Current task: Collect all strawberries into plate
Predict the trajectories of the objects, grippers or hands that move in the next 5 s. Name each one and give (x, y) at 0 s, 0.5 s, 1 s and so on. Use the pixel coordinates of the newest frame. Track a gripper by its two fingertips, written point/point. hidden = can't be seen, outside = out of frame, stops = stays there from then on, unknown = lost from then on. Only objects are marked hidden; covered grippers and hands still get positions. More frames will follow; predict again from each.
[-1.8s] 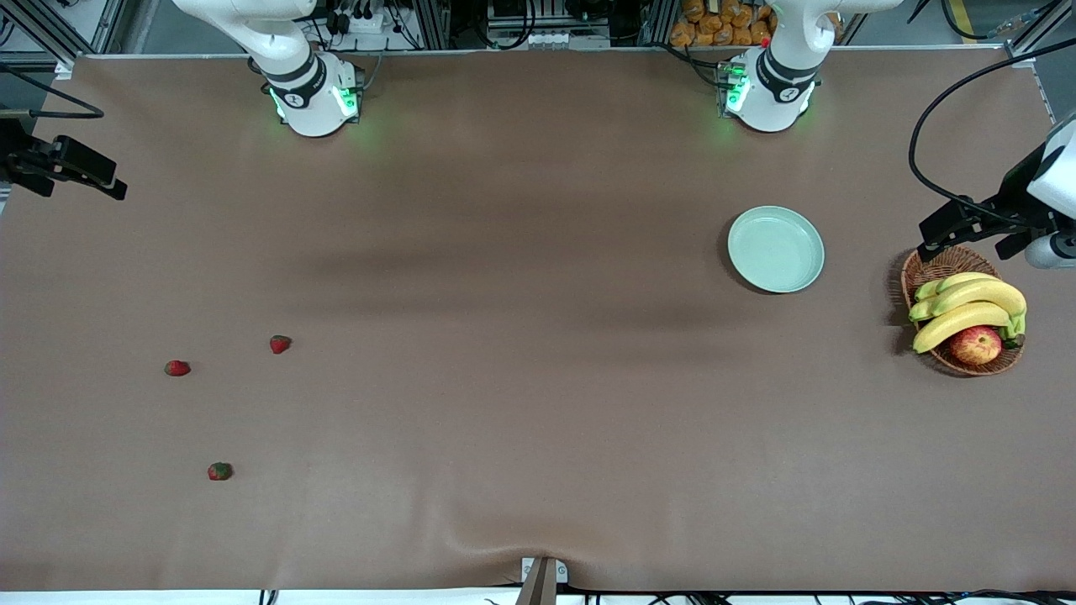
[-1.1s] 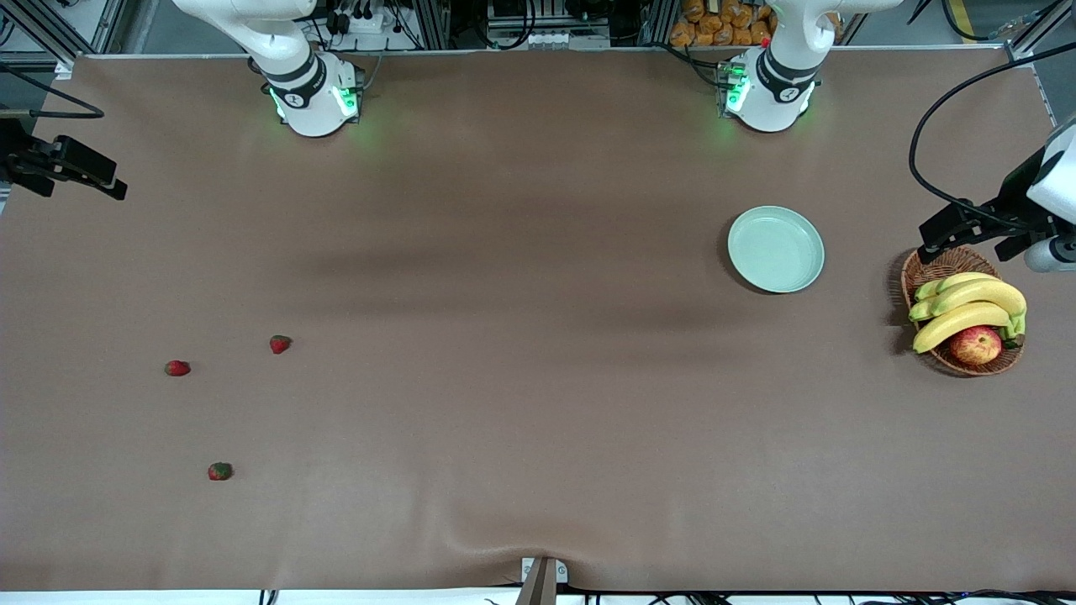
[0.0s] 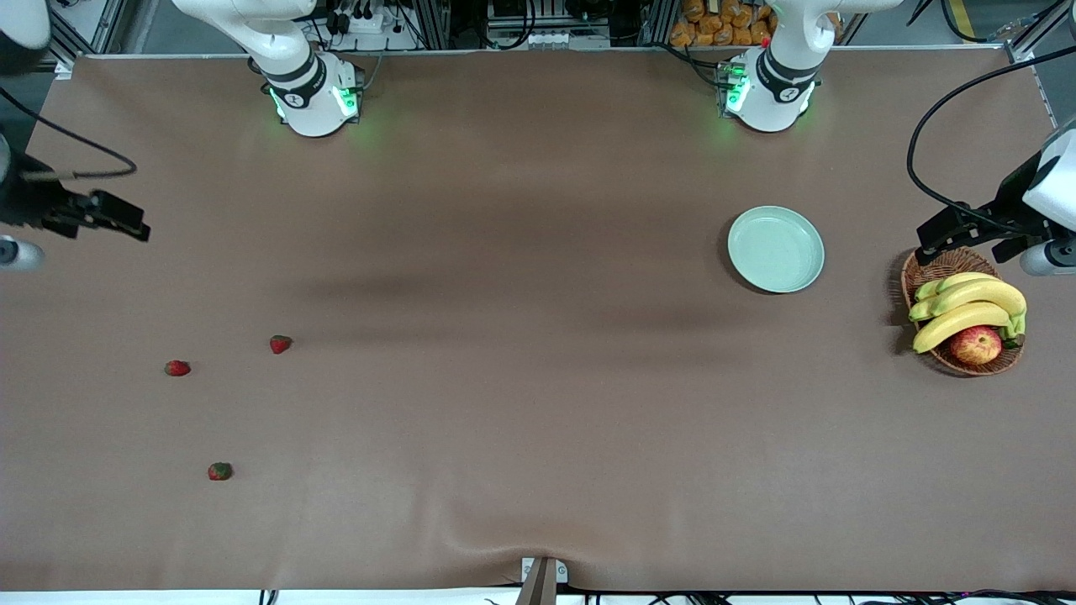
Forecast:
robot's left gripper: (922, 260)/(993, 257) (922, 260)/(992, 257) (916, 256)/(986, 253) (915, 253)/(984, 250) (912, 248)/(980, 245) (911, 249)/(979, 245) (913, 249)/(981, 245) (913, 249)/(980, 245) (913, 250)/(981, 246) (910, 251)/(978, 246) (905, 252)/(971, 248)
robot's right gripper: (81, 233)/(147, 236) (154, 289)/(212, 289) (190, 323)/(243, 323) (209, 329)/(259, 329) (236, 343)/(280, 344) (256, 340)/(297, 344) (260, 341)/(297, 345) (274, 344)/(287, 345) (265, 345)/(280, 345) (371, 337)/(388, 332) (493, 344)/(507, 337)

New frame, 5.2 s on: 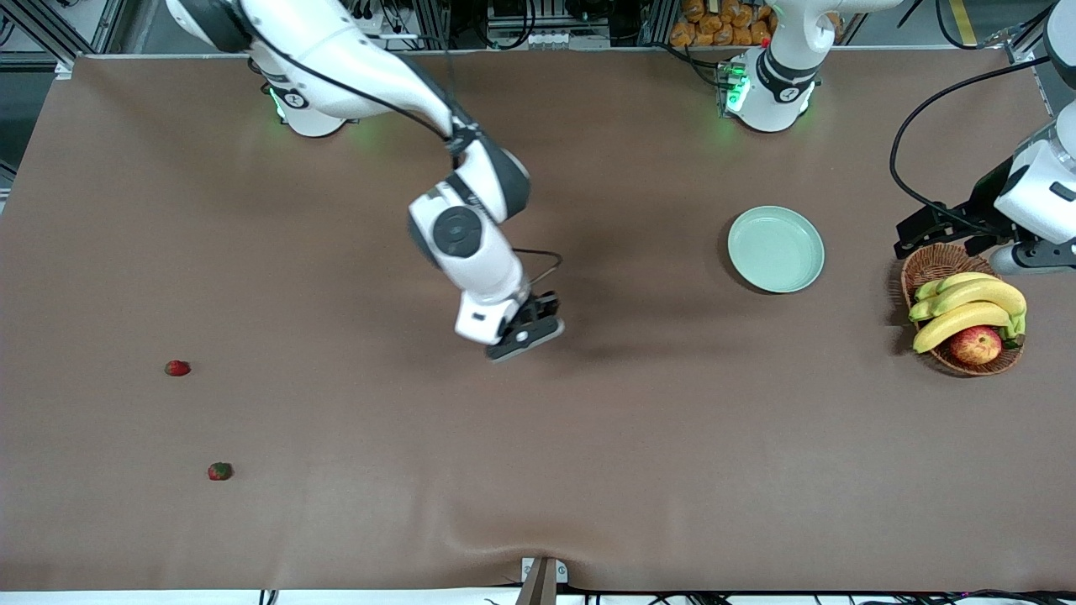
robot's left gripper: (900, 254)/(965, 251) (879, 265)/(941, 263) (851, 280)/(909, 279) (791, 300)/(846, 302) (712, 322)/(766, 321) (638, 323)/(689, 326) (588, 320)/(636, 325) (568, 321)/(612, 325) (568, 323)/(606, 326) (563, 317)/(596, 319) (571, 318)/(589, 319)
robot's right gripper: (529, 337)/(543, 330) (579, 319)/(592, 313) (572, 322)/(599, 311) (546, 349)/(590, 333) (414, 390)/(466, 380) (270, 432)/(323, 424) (207, 450)/(259, 441) (175, 473)/(226, 464) (175, 482)/(226, 474) stops

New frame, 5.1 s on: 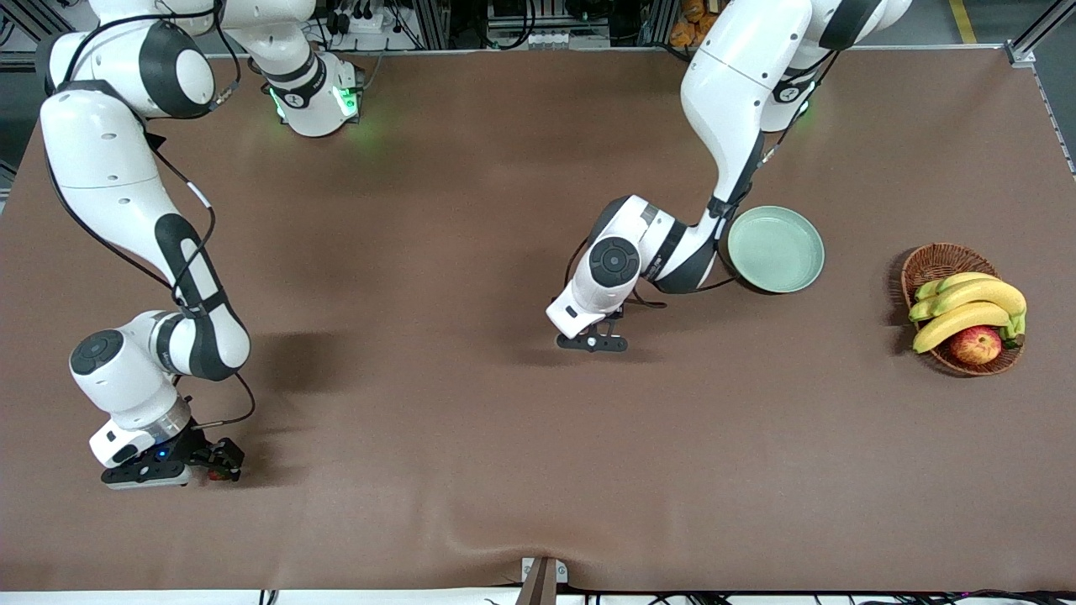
red strawberry: hidden hidden hidden hidden hidden (780, 255) hidden (763, 230) stops
red strawberry with green leaves: (220, 472) (220, 472) (220, 472) (216, 473) (224, 464) (234, 454) hidden hidden hidden hidden hidden
robot's left gripper: (573, 318)/(587, 319) (580, 324)/(594, 325) (634, 327)/(650, 327) (694, 291)/(709, 291) (736, 260)/(752, 260) (783, 254)/(797, 255) (769, 261)/(795, 262) (778, 264)/(823, 267) (787, 284)/(834, 288) (752, 301)/(800, 307) (728, 313)/(774, 318)
robot's right gripper: (186, 482)/(233, 478) (190, 480)/(237, 475) (198, 481)/(234, 477) (207, 482)/(225, 480) (212, 482)/(230, 478) (252, 445)/(271, 440) (374, 372)/(394, 368) (491, 311)/(510, 305) (562, 295)/(578, 289) stops

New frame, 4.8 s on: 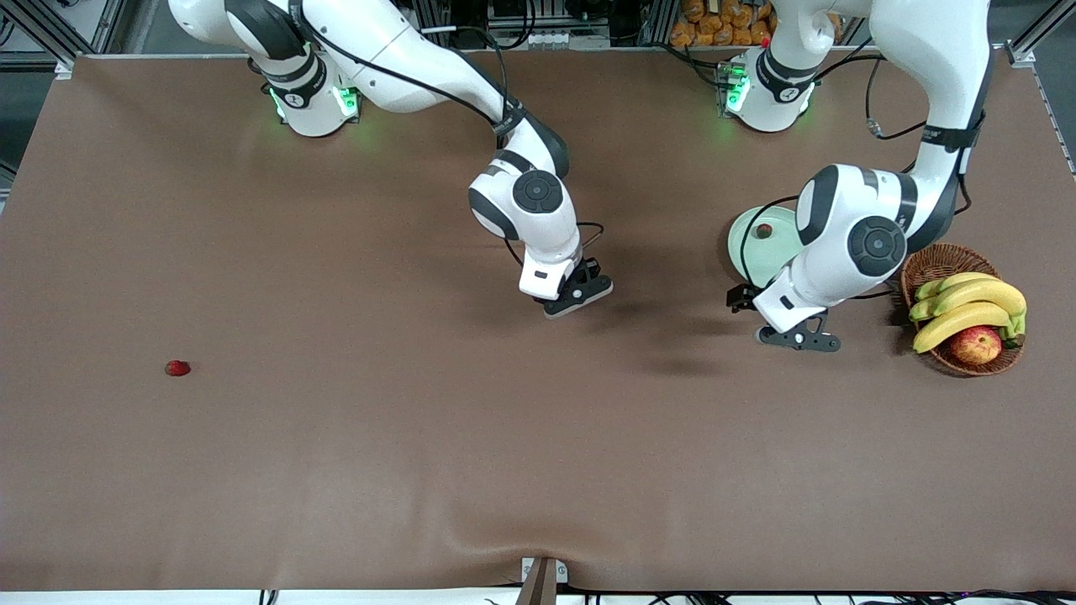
robot's left gripper: (736, 309)/(782, 315) (717, 317)/(764, 322) (708, 327)/(756, 331) (645, 326)/(692, 327) (584, 327)/(630, 329) (544, 312)/(586, 316) (531, 296)/(568, 300) (540, 293)/(573, 296) (548, 290)/(569, 292) (555, 287)/(570, 288) (596, 296)/(611, 297)
robot's right gripper: (564, 303)/(578, 296) (557, 308)/(581, 296) (528, 318)/(571, 300) (419, 339)/(474, 331) (291, 368)/(347, 369) (178, 368)/(232, 372) (122, 370)/(173, 372) (139, 377)/(185, 378) (145, 374)/(189, 375) (152, 370)/(194, 372) (155, 369)/(196, 372)

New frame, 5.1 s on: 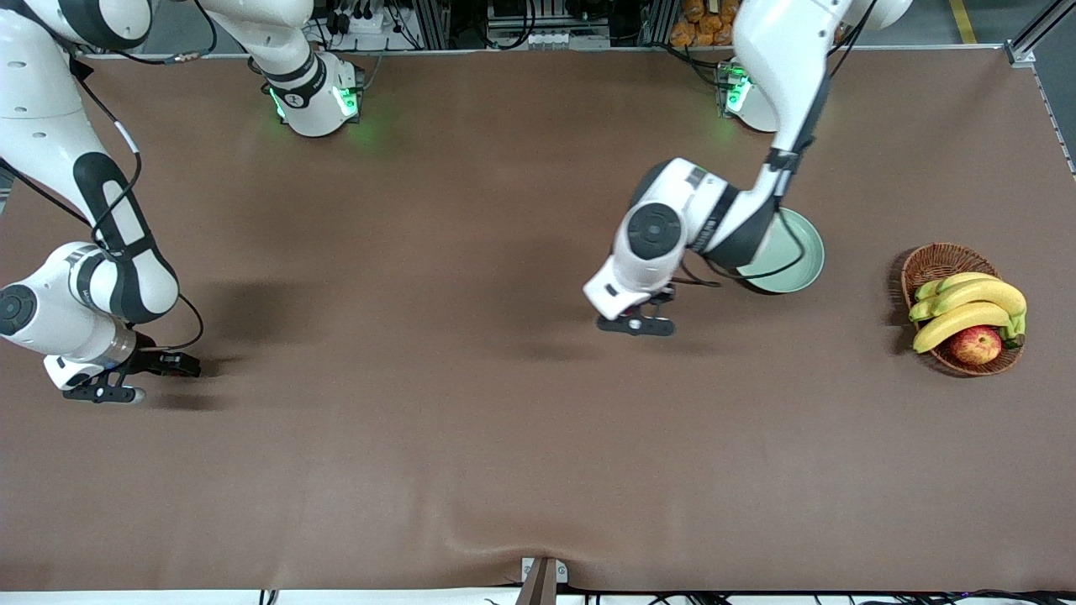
red strawberry: hidden hidden hidden (287, 382) (383, 367) (462, 355) (542, 342) (587, 334) hidden (597, 346) hidden
robot's left gripper: (621, 301)/(637, 303) (694, 295)/(710, 296) (755, 279)/(771, 280) (788, 268)/(803, 270) (783, 258)/(805, 259) (769, 267)/(813, 271) (762, 291)/(808, 298) (736, 311)/(784, 318) (709, 317)/(756, 323) (695, 325)/(744, 331) (634, 339)/(682, 342)
robot's right gripper: (159, 370)/(195, 372) (171, 373)/(189, 373) (191, 386)/(209, 383) (278, 393)/(296, 386) (394, 372)/(410, 359) (498, 358)/(512, 344) (558, 352)/(571, 338) (588, 350)/(601, 337) (581, 365)/(608, 339) (535, 405)/(576, 375) (458, 414)/(506, 386)

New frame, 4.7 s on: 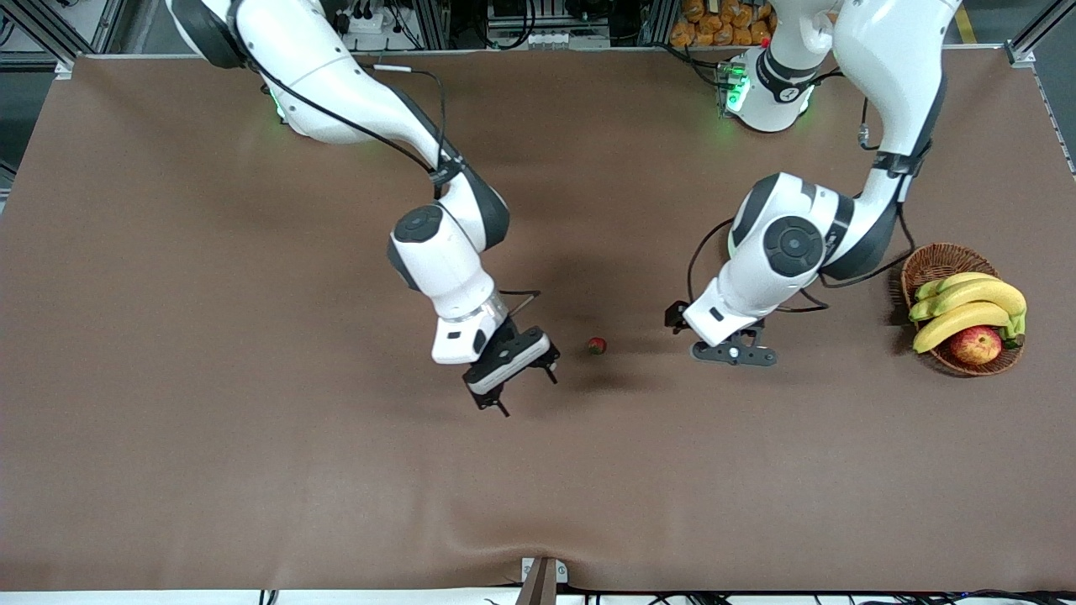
robot's left gripper: (675, 331)/(724, 336) (613, 343)/(660, 346) (583, 349)/(626, 355) (575, 346)/(610, 350) (581, 348)/(605, 350) (585, 346)/(601, 348) (597, 347)/(611, 348) (638, 333)/(654, 334) (683, 300)/(698, 301) (718, 277)/(733, 278) (774, 272)/(790, 274)
robot's right gripper: (506, 413)/(550, 383) (419, 415)/(469, 390) (329, 411)/(383, 392) (256, 402)/(310, 390) (189, 355)/(245, 348) (136, 302)/(197, 297) (91, 243)/(152, 242) (81, 222)/(144, 224) (70, 211)/(133, 214) (45, 204)/(111, 208) (43, 203)/(109, 208)

